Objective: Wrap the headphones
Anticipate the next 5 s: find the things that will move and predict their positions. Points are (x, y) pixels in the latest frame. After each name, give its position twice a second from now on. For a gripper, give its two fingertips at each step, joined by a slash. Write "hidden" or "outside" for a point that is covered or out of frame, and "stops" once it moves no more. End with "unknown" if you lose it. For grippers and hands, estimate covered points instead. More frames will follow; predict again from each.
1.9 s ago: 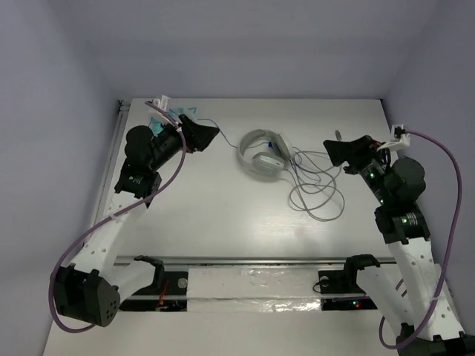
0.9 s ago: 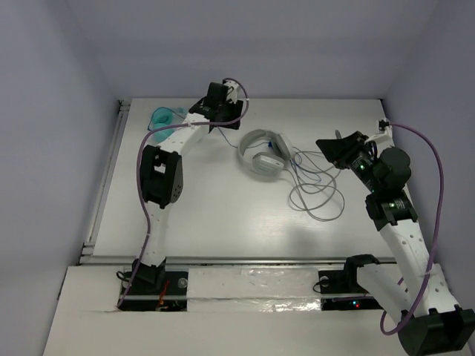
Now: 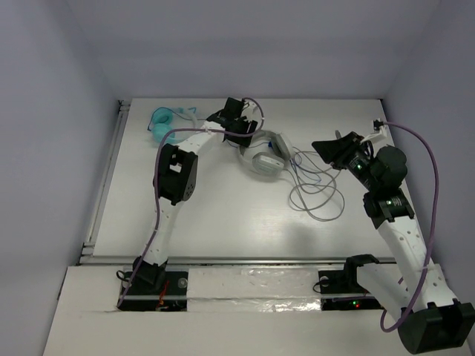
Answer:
white over-ear headphones: (266, 153) (268, 153) (273, 123) (269, 94) (250, 77) (225, 51) (214, 45) (210, 56) (216, 83) (232, 100) (247, 135)
grey headphone cable: (316, 182) (316, 182) (313, 177) (308, 170) (303, 164) (294, 154) (288, 151) (287, 149) (287, 153) (288, 158) (291, 167)
robot's left gripper: (237, 140)/(249, 145) (245, 143)/(247, 144) (249, 128)/(252, 129) (232, 75)/(235, 75) (213, 67)/(216, 67) (201, 49)/(203, 49) (196, 46)/(197, 45) (192, 51)/(194, 49) (182, 107)/(184, 105) (190, 103)/(192, 102) (214, 142)/(217, 141)
robot's right gripper: (313, 142)/(317, 144) (311, 143)/(316, 144) (312, 145)/(312, 145) (300, 143)/(311, 143) (276, 160)/(282, 154) (271, 162)/(278, 159) (266, 159)/(272, 157) (256, 161)/(256, 161) (269, 147)/(269, 147) (253, 177)/(253, 177) (264, 157)/(264, 157)

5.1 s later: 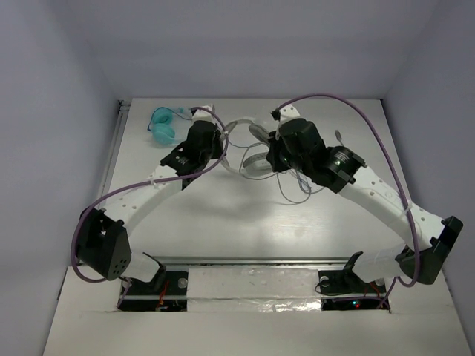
white over-ear headphones: (252, 148) (257, 165) (259, 175) (257, 170) (255, 156) (252, 130) (250, 118) (250, 103) (242, 80) (233, 91) (241, 120)
grey headphone cable: (292, 170) (290, 175) (285, 178) (284, 176) (280, 167) (277, 154) (276, 147) (278, 139) (280, 133) (277, 141) (280, 155)
robot's left gripper: (219, 144)/(222, 143) (230, 147)/(233, 148) (232, 154)/(235, 156) (234, 148)/(237, 150) (231, 135)/(234, 136) (222, 110)/(225, 111) (218, 98)/(220, 98) (217, 89)/(220, 90) (202, 82)/(206, 81) (195, 105)/(198, 103) (209, 134)/(212, 133)
robot's right gripper: (268, 156)/(268, 156) (285, 143)/(285, 143) (289, 145)/(289, 145) (293, 147)/(293, 147) (273, 149)/(279, 148) (258, 153)/(268, 150) (252, 167)/(262, 164) (245, 171)/(249, 170) (242, 184)/(242, 184) (238, 209)/(238, 209) (247, 191)/(247, 191)

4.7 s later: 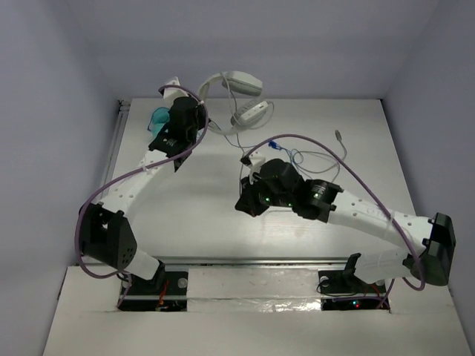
white over-ear headphones: (236, 102) (245, 135) (254, 167) (257, 180) (257, 170) (257, 153) (256, 125) (256, 100) (245, 84) (250, 96) (260, 142)
grey headphone cable: (279, 148) (280, 161) (281, 175) (283, 181) (282, 175) (276, 161) (271, 142) (270, 126) (267, 124) (268, 138) (273, 170)
robot's left gripper: (200, 112)/(203, 110) (216, 149)/(219, 149) (223, 162)/(226, 164) (228, 161)/(231, 162) (228, 153)/(231, 155) (234, 132)/(236, 133) (224, 100)/(227, 101) (222, 85)/(225, 85) (210, 85)/(213, 84) (208, 97)/(211, 95) (230, 136)/(233, 137)
robot's right gripper: (236, 205)/(236, 205) (252, 181)/(252, 181) (268, 171)/(268, 171) (289, 154)/(289, 154) (283, 148)/(288, 147) (266, 150)/(274, 147) (264, 169)/(271, 167) (270, 174)/(270, 174) (260, 190)/(260, 190) (257, 191)/(257, 191) (274, 157)/(274, 157)

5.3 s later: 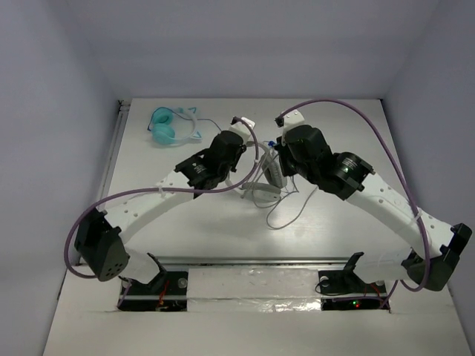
white over-ear headphones: (260, 173) (258, 177) (257, 172) (258, 163) (259, 139) (254, 112) (253, 111) (252, 105) (250, 83) (226, 53) (225, 69)
grey headphone cable: (276, 191) (274, 188) (271, 183) (268, 177) (262, 155) (261, 131) (261, 129) (259, 123) (257, 109) (243, 101) (241, 117)
robot's left gripper: (228, 151)/(231, 153) (231, 160)/(234, 162) (228, 154)/(230, 156) (234, 138)/(236, 140) (230, 114)/(232, 115) (221, 93)/(224, 94) (220, 94)/(223, 94) (217, 86)/(220, 87) (214, 73)/(217, 73) (187, 60)/(190, 59) (184, 77)/(187, 75)
robot's right gripper: (281, 157)/(281, 157) (291, 153)/(291, 153) (279, 152)/(285, 151) (257, 160)/(264, 157) (269, 164)/(269, 164) (284, 177)/(286, 177) (268, 174)/(282, 174) (267, 171)/(275, 171) (276, 173)/(276, 173) (257, 197)/(257, 197) (243, 212)/(243, 212)

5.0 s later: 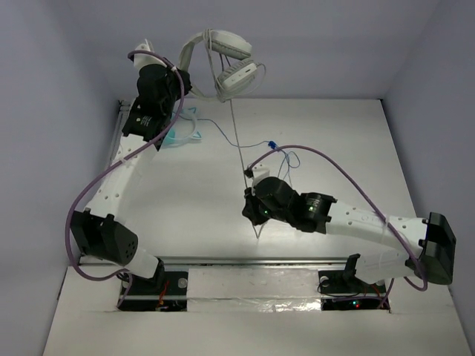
white over-ear headphones: (223, 64) (254, 145) (241, 173) (252, 186) (261, 188) (261, 180) (258, 161) (258, 143) (260, 125) (262, 118) (262, 121)
grey headphone cable: (240, 114) (252, 158) (248, 179) (256, 188) (262, 188) (260, 182) (255, 164) (254, 147) (256, 131) (258, 123) (256, 123)
robot's left gripper: (183, 75)/(186, 73) (214, 138)/(217, 138) (206, 159)/(210, 159) (217, 168)/(221, 169) (231, 165)/(234, 167) (234, 154)/(237, 156) (229, 135)/(232, 136) (228, 124)/(231, 125) (229, 116)/(232, 117) (230, 109)/(232, 108) (230, 111)/(233, 111)
robot's right gripper: (243, 212)/(243, 212) (252, 188)/(252, 188) (273, 178)/(273, 178) (287, 155)/(287, 155) (290, 151)/(290, 151) (277, 155)/(281, 155) (267, 166)/(272, 165) (265, 171)/(270, 170) (269, 172)/(269, 172) (273, 174)/(278, 173) (262, 159)/(275, 156)

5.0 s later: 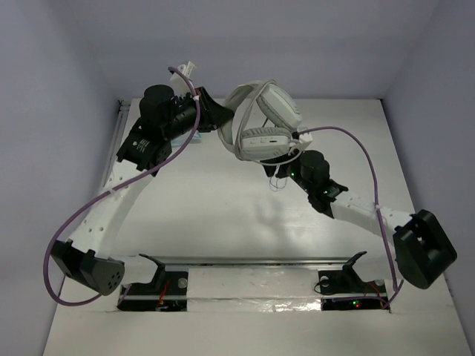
white over-ear headphones: (262, 122) (260, 125) (260, 123) (260, 110) (256, 120) (255, 140) (258, 157) (261, 162) (264, 166) (267, 170) (266, 185)
grey headphone cable: (256, 123) (255, 126) (256, 125) (257, 118) (255, 132) (253, 146) (254, 159) (256, 163) (259, 167) (263, 175) (266, 204)
robot's left gripper: (230, 112)/(233, 112) (229, 115)/(232, 115) (229, 115)/(231, 114) (225, 108)/(228, 107) (221, 120)/(224, 119) (220, 147)/(224, 146) (223, 166)/(226, 165) (228, 173)/(231, 172) (232, 176)/(235, 175) (238, 176)/(241, 175) (235, 181)/(238, 181)
robot's right gripper: (261, 158)/(273, 156) (259, 145)/(268, 142) (262, 147)/(262, 147) (249, 170)/(249, 170) (230, 185)/(230, 185) (230, 182)/(230, 182) (237, 179)/(237, 179) (237, 175)/(240, 184) (235, 173)/(243, 187) (242, 163)/(250, 180) (263, 141)/(268, 161)

